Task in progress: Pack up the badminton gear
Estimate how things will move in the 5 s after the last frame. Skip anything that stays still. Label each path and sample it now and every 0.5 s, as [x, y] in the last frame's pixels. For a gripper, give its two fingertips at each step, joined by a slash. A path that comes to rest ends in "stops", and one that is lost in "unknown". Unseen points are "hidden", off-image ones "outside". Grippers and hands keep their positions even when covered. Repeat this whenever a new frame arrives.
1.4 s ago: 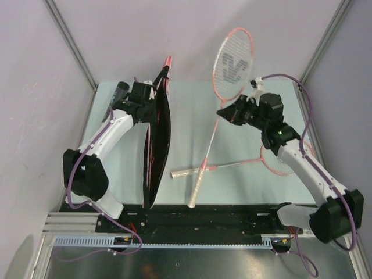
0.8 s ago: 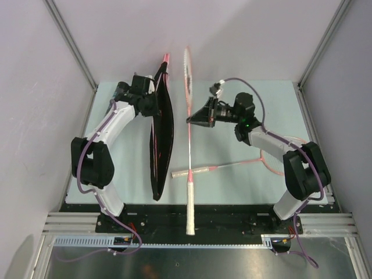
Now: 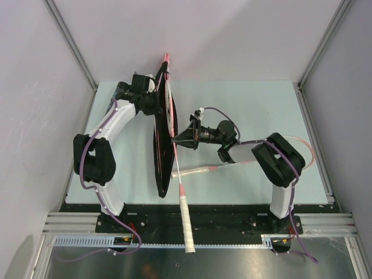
pink racket bag: [166, 127] [166, 128] [166, 129] [167, 130] [168, 131] [169, 132] [168, 133] [167, 133] [167, 131] [170, 133] [168, 135]
pink badminton racket: [177, 159] [172, 151] [168, 143] [168, 140] [171, 141] [175, 142] [176, 142] [173, 138] [167, 139] stops
pink badminton racket: [248, 161] [249, 161] [250, 161] [251, 161] [253, 161] stops
robot's left gripper: [161, 112]/[161, 112] [165, 117]/[165, 117] [164, 117]/[164, 117] [165, 118]/[165, 118] [165, 120]/[165, 120] [165, 121]/[165, 121] [165, 121]/[165, 121] [166, 122]/[166, 122] [166, 119]/[166, 119] [164, 120]/[164, 120] [162, 123]/[162, 123]
robot's right gripper: [172, 140]/[172, 140] [166, 130]/[166, 130] [163, 120]/[163, 120] [167, 114]/[167, 114] [170, 122]/[177, 125] [172, 151]/[179, 150] [180, 154]/[180, 154] [174, 145]/[174, 145] [166, 143]/[166, 143] [170, 142]/[170, 142] [186, 125]/[205, 129]

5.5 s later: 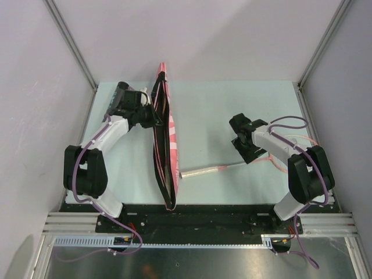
pink racket bag: [166, 136] [165, 137] [165, 138] [161, 137] [162, 135] [163, 133] [165, 128] [165, 128] [165, 130] [165, 133] [168, 133]
pink badminton racket: [256, 160] [256, 160] [256, 159] [247, 136] [219, 141] [192, 148] [180, 157] [179, 159] [170, 148] [163, 138] [167, 139]
robot's right gripper: [238, 149]/[246, 161] [247, 160]/[251, 169] [249, 162]/[249, 162] [244, 140]/[244, 140] [225, 133]/[225, 133] [189, 144]/[189, 144] [176, 150]/[176, 150] [174, 152]/[174, 152] [169, 147]/[169, 147] [161, 131]/[161, 131] [165, 125]/[168, 126]

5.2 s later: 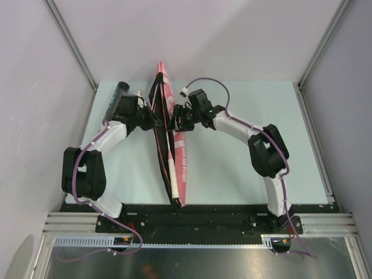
pink racket bag: [169, 134] [169, 134] [170, 135] [171, 135] [171, 137] [170, 139] [173, 141] stops
pink badminton racket: [169, 139] [169, 140] [170, 140] [172, 141] [171, 142] [169, 145] [172, 147] stops
robot's left gripper: [162, 124]/[162, 124] [164, 124]/[164, 124] [165, 124]/[165, 124] [165, 124]/[165, 124] [160, 126]/[160, 126] [163, 129]/[163, 129] stops
robot's right gripper: [168, 130]/[176, 131] [173, 134]/[177, 133] [166, 128]/[176, 125] [175, 122]/[175, 122] [179, 116]/[179, 116] [183, 123]/[183, 123] [175, 132]/[185, 129] [175, 160]/[182, 157] [167, 166]/[175, 163] [169, 163]/[171, 162] [168, 140]/[184, 134]

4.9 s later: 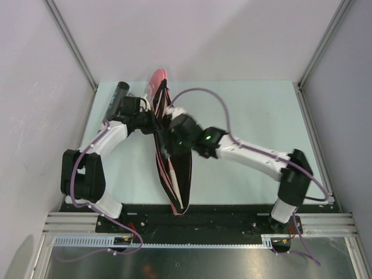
pink racket bag: [172, 142] [176, 144] [178, 146] [182, 147] [184, 150] [184, 149] [185, 151] [185, 151] [187, 148] [189, 150] [187, 152]
robot's left gripper: [164, 130]/[164, 130] [169, 134]/[169, 134] [173, 136]/[173, 136] [180, 136]/[195, 140] [184, 139]/[184, 139] [188, 141]/[188, 141] [190, 142]/[190, 142] [190, 142]/[190, 142] [191, 140]/[191, 140] [188, 127]/[200, 131] [195, 100]/[209, 101]
robot's right gripper: [164, 150]/[180, 144] [181, 120]/[194, 117] [181, 124]/[181, 124] [188, 120]/[188, 120] [189, 118]/[194, 122] [218, 97]/[222, 98] [218, 104]/[220, 104] [218, 104]/[218, 104] [206, 109]/[206, 109] [199, 118]/[199, 118] [199, 119]/[199, 119]

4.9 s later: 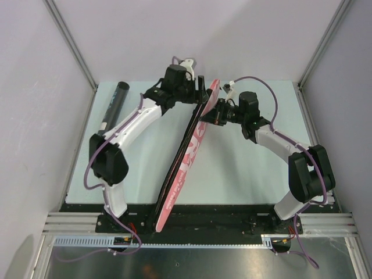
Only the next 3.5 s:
pink racket bag: [188, 152] [185, 151] [182, 146] [179, 140] [176, 135] [176, 124] [174, 129] [171, 135]
robot's left gripper: [194, 97]/[208, 98] [199, 100]/[199, 100] [165, 83]/[165, 83] [146, 81]/[146, 81] [148, 81]/[148, 81] [168, 76]/[168, 76] [164, 93]/[174, 89] [155, 79]/[173, 79]
robot's right gripper: [199, 119]/[199, 119] [196, 116]/[196, 116] [185, 143]/[185, 143] [211, 182]/[211, 182] [213, 189]/[213, 189] [213, 174]/[223, 172] [213, 174]/[223, 172] [229, 155]/[243, 156]

